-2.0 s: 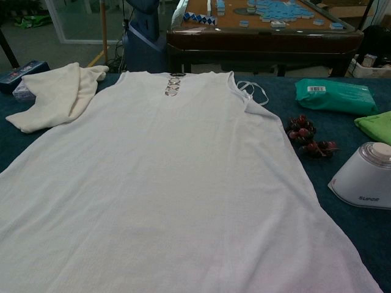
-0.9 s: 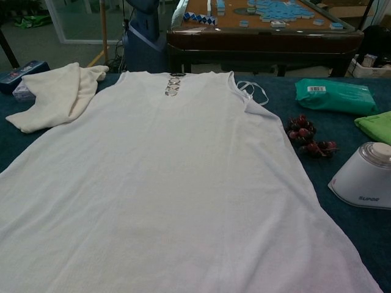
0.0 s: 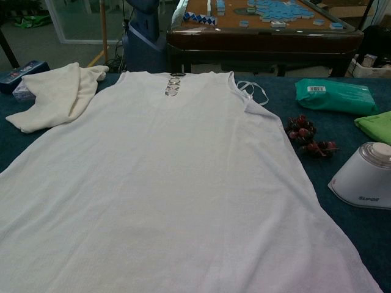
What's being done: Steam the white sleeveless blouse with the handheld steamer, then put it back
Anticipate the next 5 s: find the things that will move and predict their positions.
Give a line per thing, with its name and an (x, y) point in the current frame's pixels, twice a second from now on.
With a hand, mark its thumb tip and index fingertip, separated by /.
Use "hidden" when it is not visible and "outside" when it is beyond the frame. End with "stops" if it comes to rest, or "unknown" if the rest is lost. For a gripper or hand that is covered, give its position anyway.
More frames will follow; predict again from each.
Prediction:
white handheld steamer: (388, 179) (388, 178) (385, 176) (377, 159) (338, 125) (276, 123) (240, 141) (219, 164) (205, 181) (202, 207) (215, 214)
left robot hand: outside outside outside outside (0, 180)/(27, 118) (43, 224)/(98, 168) (64, 251)/(115, 197) (69, 263)/(119, 208) (64, 265)/(116, 208) (62, 267)/(115, 209) (61, 268)/(114, 210)
right robot hand: outside outside outside outside (354, 132)/(351, 100) (288, 125)/(283, 98) (251, 142)/(245, 117) (230, 161)/(222, 137) (218, 177)/(207, 153) (217, 204)/(204, 178) (232, 210)/(216, 185)

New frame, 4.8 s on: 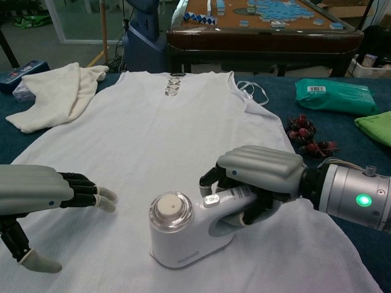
white handheld steamer: (205, 223) (228, 203) (233, 193) (206, 206) (224, 193) (244, 173) (220, 172) (209, 178) (236, 174) (289, 156) (345, 141)
left robot hand: (62, 268)/(115, 210) (59, 268)/(114, 209) (57, 267)/(113, 208) (55, 266)/(111, 206) (53, 269)/(111, 207) (52, 269)/(111, 207) (49, 268)/(109, 205) (49, 267)/(109, 204) (49, 268)/(110, 205) (46, 241)/(102, 179) (38, 205)/(87, 144)
right robot hand: (221, 219)/(205, 193) (244, 200)/(229, 176) (248, 192)/(235, 167) (222, 203)/(208, 178) (240, 191)/(227, 167) (255, 172)/(245, 149) (230, 172)/(222, 148) (220, 178)/(211, 154) (246, 175)/(237, 150) (302, 159)/(293, 132) (361, 146)/(353, 115)

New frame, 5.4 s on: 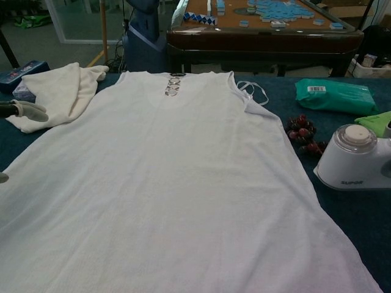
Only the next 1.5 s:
white handheld steamer: (374, 159) (374, 177) (377, 181) (377, 181)
left robot hand: (8, 178)/(48, 119) (0, 182)/(35, 121) (0, 177)/(29, 116) (0, 171)/(18, 109)
right robot hand: (390, 167)/(387, 134) (390, 184)/(387, 150) (390, 182)/(387, 141) (390, 174)/(380, 125)

